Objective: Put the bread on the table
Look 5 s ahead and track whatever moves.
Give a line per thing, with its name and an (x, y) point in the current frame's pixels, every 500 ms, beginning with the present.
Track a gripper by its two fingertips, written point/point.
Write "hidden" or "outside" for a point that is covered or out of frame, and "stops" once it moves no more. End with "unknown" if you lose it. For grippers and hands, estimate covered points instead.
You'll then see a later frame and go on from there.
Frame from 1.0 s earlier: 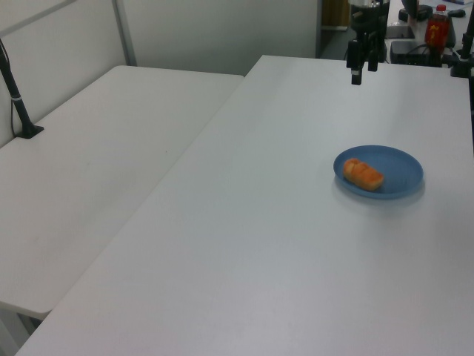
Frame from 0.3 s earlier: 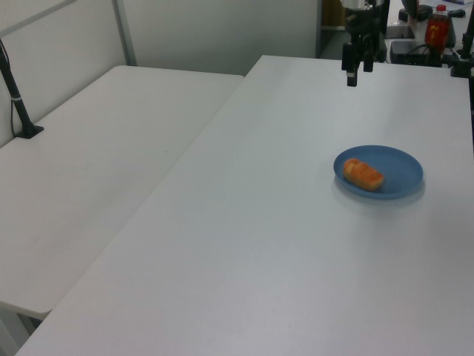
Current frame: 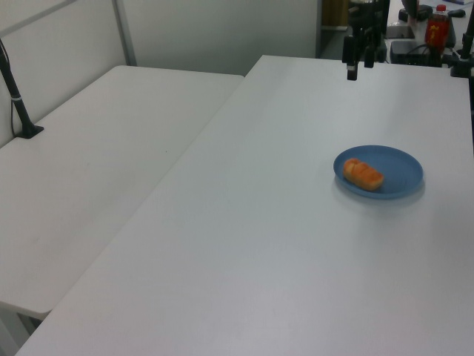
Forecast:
golden bread roll: (363, 174) (363, 174) (363, 174) (363, 174) (363, 174) (363, 174) (363, 174) (363, 175) (362, 175) (363, 171) (357, 154)
gripper: (368, 68)/(352, 80) (380, 70)/(365, 82) (386, 99)/(372, 112) (378, 132)/(361, 145) (369, 152)/(352, 166) (368, 164)/(351, 177) (369, 170)/(354, 182) (366, 174)/(356, 182) (362, 177)/(359, 179) (362, 174)/(360, 176) (358, 155)/(356, 156)

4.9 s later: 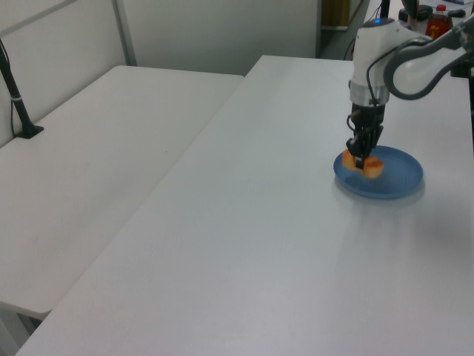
golden bread roll: (362, 164) (343, 129) (325, 116) (307, 134) (282, 176) (256, 211) (245, 237) (246, 251) (243, 258) (239, 263) (238, 263)
gripper: (362, 165)/(360, 167) (343, 133)/(341, 134) (325, 119)/(323, 120) (305, 139)/(303, 140) (280, 173)/(278, 175) (255, 217)/(253, 220) (242, 240)/(240, 242) (246, 255)/(244, 258) (248, 250)/(240, 263) (250, 239)/(236, 263) (246, 220)/(230, 241)

